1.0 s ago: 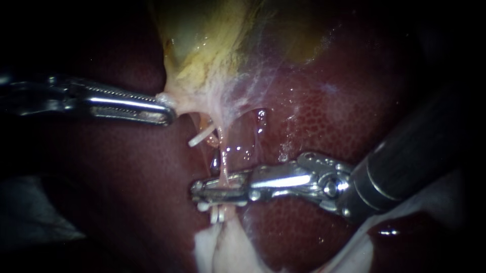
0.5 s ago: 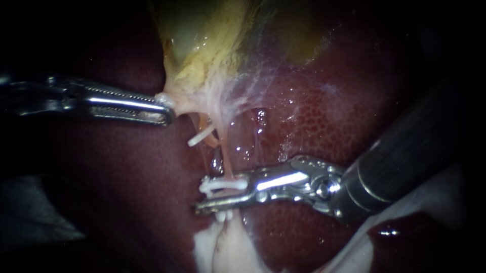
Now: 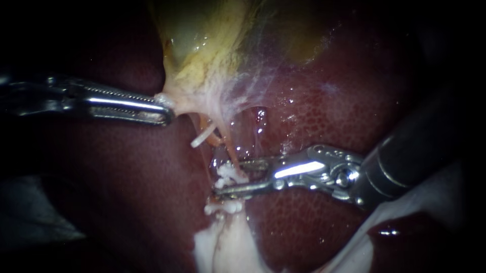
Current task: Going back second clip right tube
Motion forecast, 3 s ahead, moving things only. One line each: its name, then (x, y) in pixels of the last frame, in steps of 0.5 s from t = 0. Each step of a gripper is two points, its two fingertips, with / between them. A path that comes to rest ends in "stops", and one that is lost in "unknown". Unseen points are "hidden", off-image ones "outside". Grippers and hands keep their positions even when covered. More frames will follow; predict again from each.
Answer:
white surgical clip: (230, 173) (242, 168) (230, 183) (227, 178) (225, 180) stops
white surgical clip: (231, 184) (242, 182) (230, 193) (228, 188) (228, 190) stops
thin pink tissue tube: (235, 162) (245, 159) (234, 167) (231, 163) (229, 166) stops
right gripper: (216, 165)/(212, 194) (234, 159)/(227, 189) (213, 173)/(207, 209) (207, 168)/(202, 204) (209, 158)/(204, 193) (244, 144)/(238, 184) (291, 134)/(286, 183)

